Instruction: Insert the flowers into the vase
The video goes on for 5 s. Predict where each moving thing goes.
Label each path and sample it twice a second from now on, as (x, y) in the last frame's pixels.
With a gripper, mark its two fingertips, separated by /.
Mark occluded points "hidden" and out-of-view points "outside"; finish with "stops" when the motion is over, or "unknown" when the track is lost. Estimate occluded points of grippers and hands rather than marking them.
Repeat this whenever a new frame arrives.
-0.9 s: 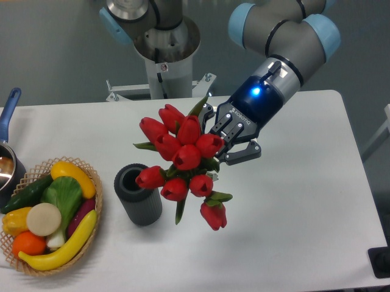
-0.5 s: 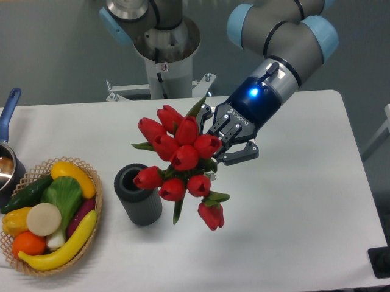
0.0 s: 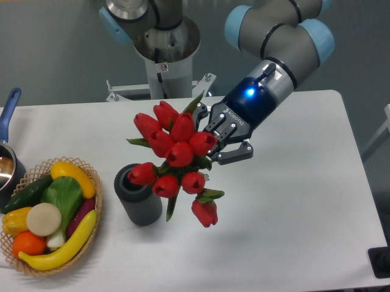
red tulip bouquet: (178, 160) (150, 154) (126, 145) (117, 142) (114, 147) (115, 161) (116, 170) (116, 171) (121, 176) (127, 178) (127, 177)
gripper: (194, 170)/(184, 160) (168, 171)/(159, 162) (138, 162)/(131, 151) (122, 156)/(115, 145) (121, 161)/(115, 151) (125, 172)/(119, 162) (126, 177)/(120, 167) (127, 179)/(121, 170) (130, 182)/(121, 168) (145, 188)/(126, 160) (163, 186)/(140, 157)

